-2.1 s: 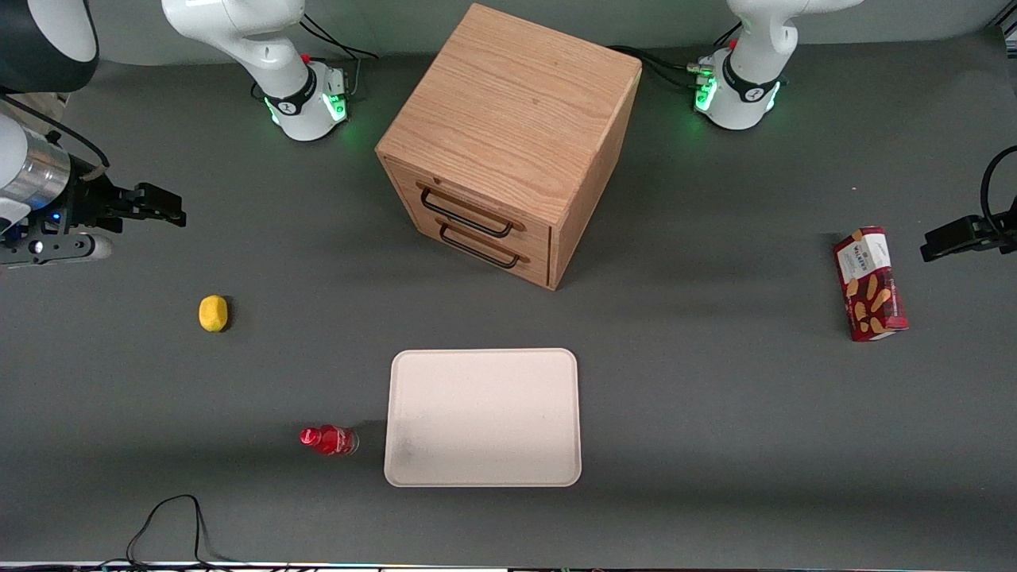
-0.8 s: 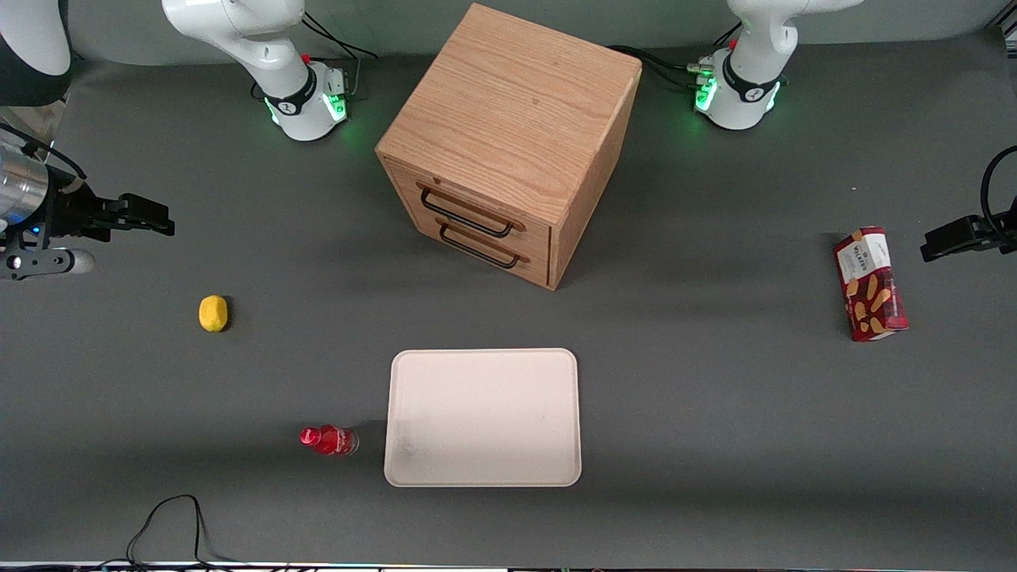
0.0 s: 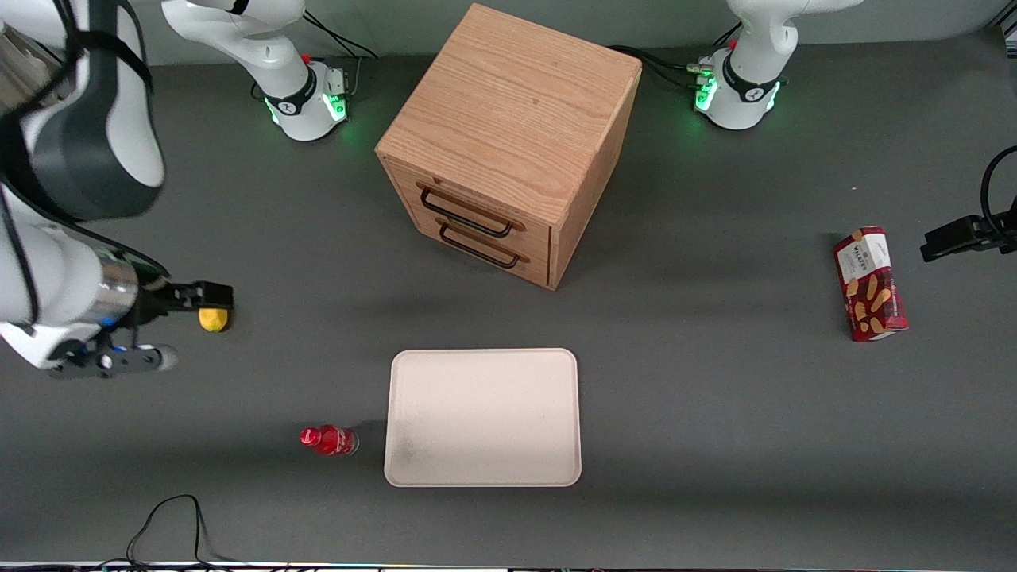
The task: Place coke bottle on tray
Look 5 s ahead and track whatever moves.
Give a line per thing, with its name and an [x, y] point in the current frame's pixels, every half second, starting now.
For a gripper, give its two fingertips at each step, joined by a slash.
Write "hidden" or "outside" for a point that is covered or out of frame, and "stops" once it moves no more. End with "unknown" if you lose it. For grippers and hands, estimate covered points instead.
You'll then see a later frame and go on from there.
red coke bottle: [331, 440] [331, 440] [331, 440] [331, 440] [331, 440] [331, 440] [331, 440] [303, 401] [267, 349] [230, 304] [232, 296]
gripper: [169, 308]/[229, 303] [234, 377]/[289, 371] [264, 415]/[316, 410] [277, 434]/[327, 429] [290, 437]/[335, 433] [304, 437]/[325, 436] [306, 437]/[322, 437] [302, 418]/[318, 419] [258, 371]/[277, 372] [184, 291]/[205, 291] [181, 285]/[202, 285]

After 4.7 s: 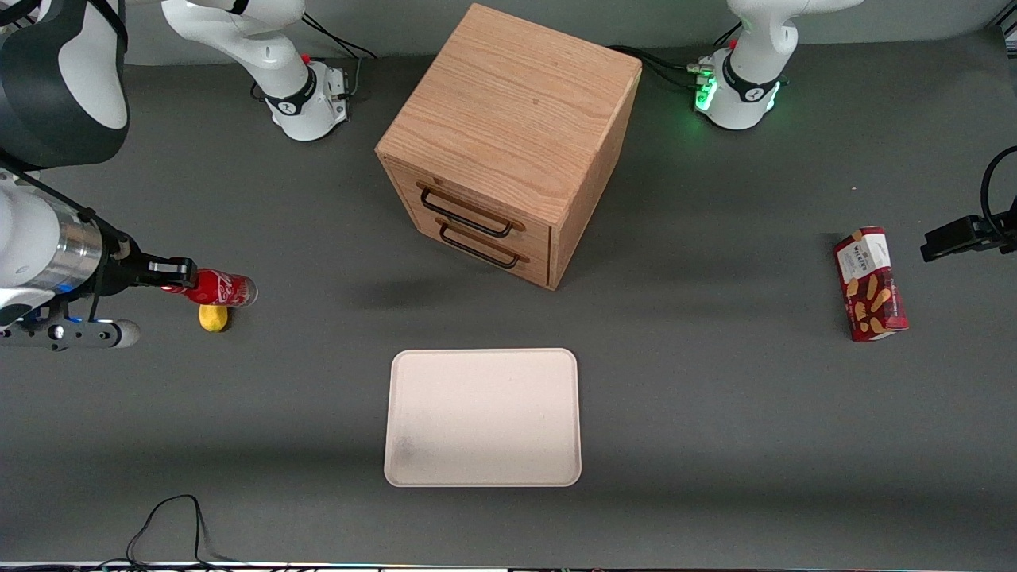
red coke bottle: [214, 288] [246, 303] [316, 373] [357, 412] [373, 424] [390, 436] [398, 443] stops
gripper: [175, 281]/[196, 282] [203, 295]/[224, 296] [289, 367]/[307, 370] [340, 418]/[356, 424] [358, 434]/[373, 439] [374, 431]/[388, 436] [371, 432]/[386, 437] [366, 432]/[393, 441] [356, 429]/[401, 442] [357, 422]/[404, 436] [332, 382]/[382, 397]

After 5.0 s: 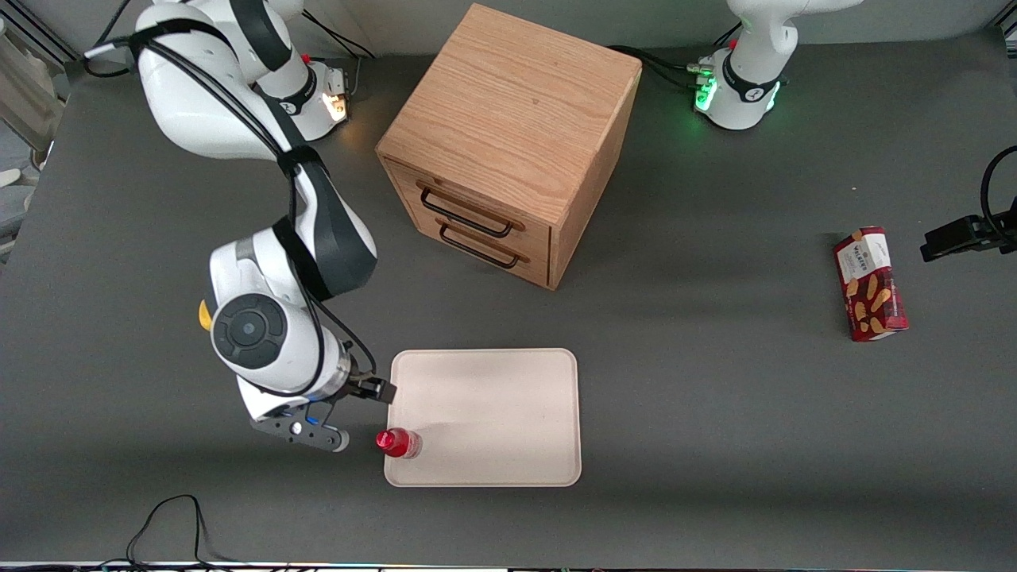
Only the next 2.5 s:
gripper: [331, 380]/[381, 394] [258, 320]/[312, 328] [165, 235]/[222, 234] [135, 218]/[194, 217] [117, 218]/[175, 217] [119, 211]/[177, 208]

